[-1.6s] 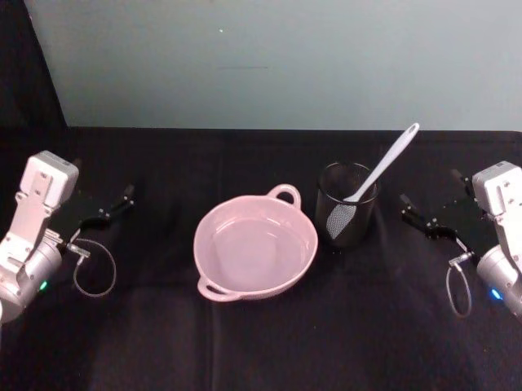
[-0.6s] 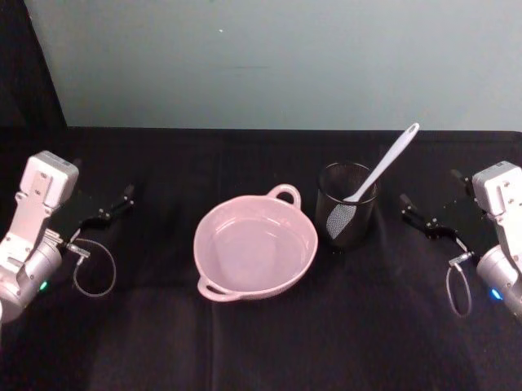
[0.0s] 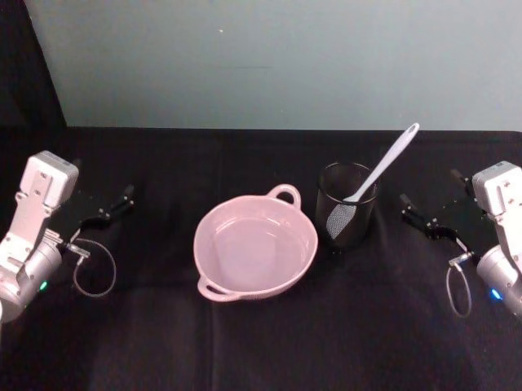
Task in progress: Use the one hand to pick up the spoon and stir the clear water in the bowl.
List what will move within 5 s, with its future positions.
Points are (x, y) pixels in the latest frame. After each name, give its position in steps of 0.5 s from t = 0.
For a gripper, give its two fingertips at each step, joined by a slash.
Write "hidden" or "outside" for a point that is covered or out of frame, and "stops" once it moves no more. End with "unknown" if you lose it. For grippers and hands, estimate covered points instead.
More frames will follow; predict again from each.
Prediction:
robot's right gripper: (403, 200)/(450, 175) (403, 200)/(450, 175) (405, 196)/(453, 171) (406, 181)/(454, 164) (390, 162)/(427, 168) (378, 149)/(413, 159) (373, 145)/(409, 156) (372, 147)/(408, 158) (368, 147)/(405, 157) (371, 147)/(402, 156) (380, 150)/(393, 154)

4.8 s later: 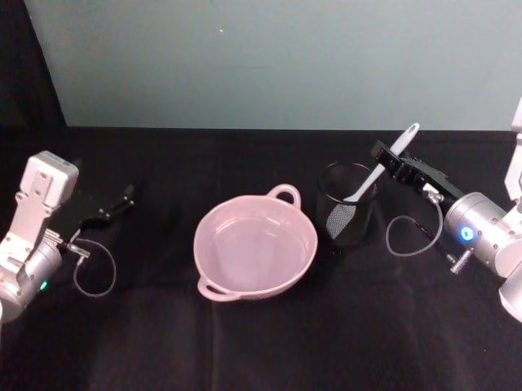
light gray silicone spatula: (369, 182) (366, 174) (362, 167) (356, 157) (348, 142) (339, 128) (305, 155) (275, 199) (252, 223) (234, 223) (241, 191)
robot's right gripper: (376, 148)/(397, 154) (385, 152)/(390, 153) (377, 148)/(382, 149) (376, 111)/(382, 109) (386, 72)/(392, 69) (355, 86)/(359, 82) (308, 128)/(312, 123) (277, 178)/(280, 173) (250, 203)/(253, 198) (232, 200)/(235, 195) (241, 167)/(245, 163)

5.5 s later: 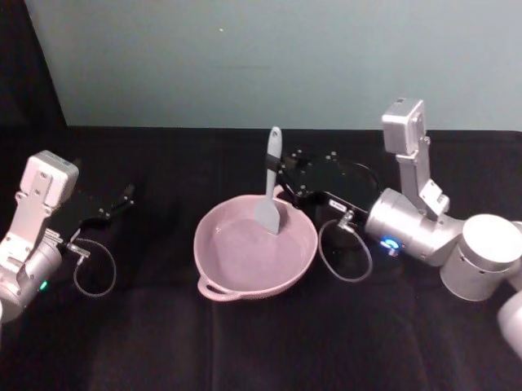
light gray silicone spatula: (270, 183) (264, 214) (243, 215) (241, 190) (267, 186) (263, 215) (249, 206) (234, 185) (269, 179) (264, 219) (235, 222)
robot's right gripper: (269, 162)/(274, 158) (271, 195)/(275, 190) (237, 198)/(241, 193) (238, 162)/(243, 158) (265, 158)/(270, 154) (261, 195)/(265, 190) (230, 195)/(234, 190) (232, 161)/(238, 156) (264, 157)/(269, 152) (256, 198)/(260, 193) (227, 201)/(232, 196)

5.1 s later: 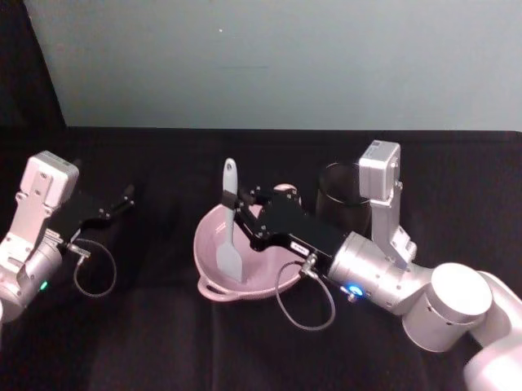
light gray silicone spatula: (229, 222) (241, 195) (254, 191) (245, 207) (234, 207) (251, 198) (268, 190) (245, 207) (227, 216) (243, 211) (268, 215)
robot's right gripper: (224, 197)/(229, 192) (229, 166)/(234, 162) (256, 163)/(261, 159) (239, 191)/(243, 186) (218, 178)/(223, 173) (237, 157)/(242, 153) (261, 167)/(266, 163) (241, 196)/(246, 191) (214, 190)/(219, 185) (231, 159)/(236, 156) (256, 180)/(261, 176)

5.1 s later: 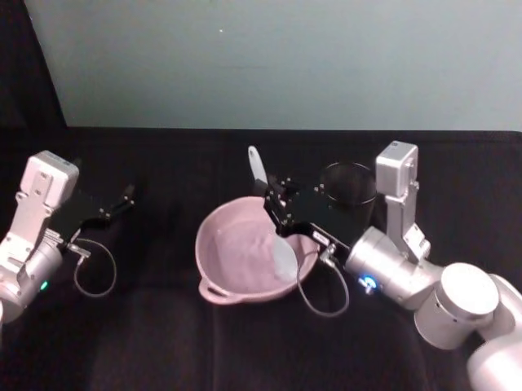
light gray silicone spatula: (273, 216) (261, 217) (261, 211) (281, 205) (297, 213) (310, 218) (323, 218) (332, 185) (356, 150) (383, 132) (377, 148)
pink two-handled bowl: (257, 248) (263, 254) (267, 257) stops
robot's right gripper: (257, 187)/(261, 183) (237, 208)/(241, 203) (252, 165)/(257, 162) (273, 170)/(278, 166) (287, 180)/(292, 176) (310, 185)/(315, 182) (333, 198)/(337, 194) (342, 154)/(347, 151) (391, 100)/(396, 100) (402, 99)/(407, 100) (399, 116)/(403, 118)

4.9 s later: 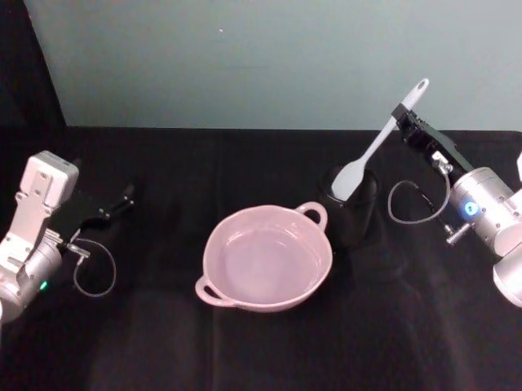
light gray silicone spatula: (378, 143) (376, 161) (372, 172) (372, 175) (370, 178) stops
robot's right gripper: (397, 112)/(402, 114) (398, 131)/(403, 133) (391, 140)/(395, 142) (391, 143)/(396, 145) (390, 148)/(394, 149) (385, 144)/(398, 150) (384, 142)/(414, 153) (397, 167)/(435, 172) (435, 178)/(480, 182) (442, 178)/(488, 182) (441, 179)/(487, 182)

